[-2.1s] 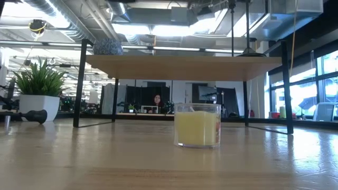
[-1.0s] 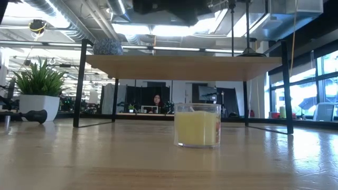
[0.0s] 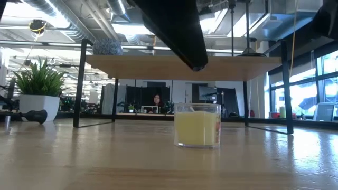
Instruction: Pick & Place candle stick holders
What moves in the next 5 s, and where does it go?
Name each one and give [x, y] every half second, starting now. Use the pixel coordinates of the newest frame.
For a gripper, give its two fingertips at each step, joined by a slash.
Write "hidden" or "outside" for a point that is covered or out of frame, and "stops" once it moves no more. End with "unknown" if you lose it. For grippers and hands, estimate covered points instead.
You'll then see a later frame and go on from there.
yellow candle in glass holder: [198, 126] [198, 126] [198, 126] [197, 126] [196, 126] [193, 126] [188, 120] [178, 107] [185, 47] [180, 20] [161, 36]
robot's left gripper: [199, 66]/[201, 63] [203, 85]/[203, 84] [191, 99]/[190, 98] [189, 106]/[187, 106] [190, 108]/[188, 108] [189, 108]/[188, 108] [186, 109]/[185, 109] [176, 110]/[176, 110] [209, 4]/[209, 4] outside [162, 31]/[162, 31]

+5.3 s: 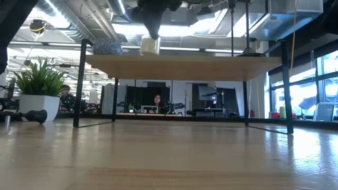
yellow candle in glass holder: [150, 46] [142, 46] [134, 45] [130, 45] [131, 49] [131, 50] [130, 50] [130, 51] [130, 52] stops
robot's left gripper: [154, 39]/[154, 39] [133, 29]/[134, 29] [133, 36]/[133, 36] [133, 37]/[133, 37] [133, 41]/[133, 41] [132, 45]/[132, 45] [133, 45]/[133, 45] [132, 45]/[132, 45] [132, 46]/[132, 46] [133, 46]/[134, 46] [146, 21]/[147, 21]

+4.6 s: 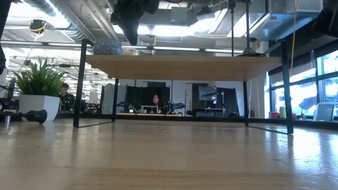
robot's left gripper: [133, 45]/[134, 45] [150, 14]/[151, 14] [156, 5]/[156, 5] [140, 24]/[140, 24] [137, 35]/[137, 35] [127, 43]/[127, 43] [133, 53]/[133, 53] [133, 57]/[133, 57] [130, 57]/[130, 57] [147, 9]/[147, 9] outside
robot's right gripper: outside outside outside outside outside/[318, 27] outside outside outside outside outside outside

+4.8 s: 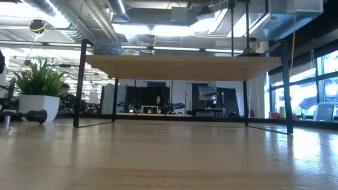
robot's left gripper: outside outside [31, 7]/[31, 7] outside outside outside outside outside outside outside outside

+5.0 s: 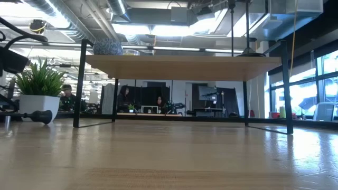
black candlestick holder: [23, 116] hidden hidden hidden [170, 1] [187, 11] [202, 19] [209, 22] [215, 25] [218, 27] [219, 28]
robot's left gripper: outside outside outside outside outside outside outside [227, 0]/[227, 0] [226, 7]/[226, 7] [228, 13]/[228, 13] [228, 23]/[227, 22]

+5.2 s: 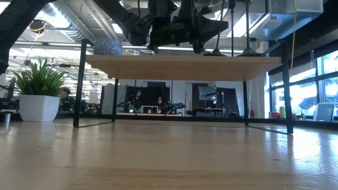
robot's left gripper: [228, 24]/[228, 23] [228, 26]/[228, 25] [228, 26]/[228, 25] [228, 29]/[228, 28] [227, 34]/[228, 31] [230, 33]/[230, 30] [231, 34]/[232, 31] [225, 39]/[226, 36] [227, 38]/[228, 35] [225, 41]/[226, 36] [210, 40]/[211, 35]

